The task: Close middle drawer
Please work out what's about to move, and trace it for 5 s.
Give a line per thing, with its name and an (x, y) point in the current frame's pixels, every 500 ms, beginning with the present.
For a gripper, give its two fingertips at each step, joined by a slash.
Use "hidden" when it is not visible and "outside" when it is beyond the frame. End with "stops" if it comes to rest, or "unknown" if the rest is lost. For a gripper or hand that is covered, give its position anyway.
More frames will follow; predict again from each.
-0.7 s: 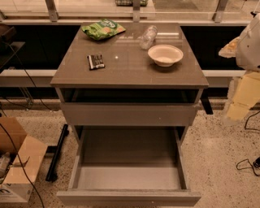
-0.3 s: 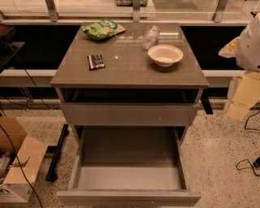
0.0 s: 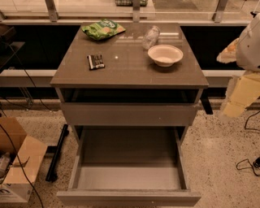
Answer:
grey middle drawer: (129, 167) (129, 167) (129, 167) (129, 167) (129, 167) (129, 167) (129, 167) (129, 167) (129, 167) (129, 163) (129, 160)
robot gripper: (218, 59)/(223, 119) (206, 101)/(209, 128) (197, 129)/(198, 141) (191, 143)/(191, 151) (190, 146)/(187, 156) (187, 167)/(186, 175) (185, 187)/(185, 193) (182, 199)/(181, 204) (177, 202)/(178, 206) (174, 199)/(176, 205) (171, 195)/(173, 201)

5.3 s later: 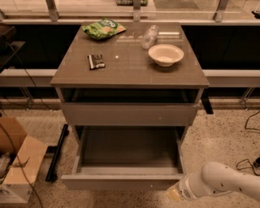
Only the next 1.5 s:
grey middle drawer: (129, 158) (129, 149) (129, 144) (129, 141)
robot gripper: (167, 191)/(169, 197) (159, 182)/(161, 187) (149, 170)/(152, 175) (144, 164)/(147, 169)

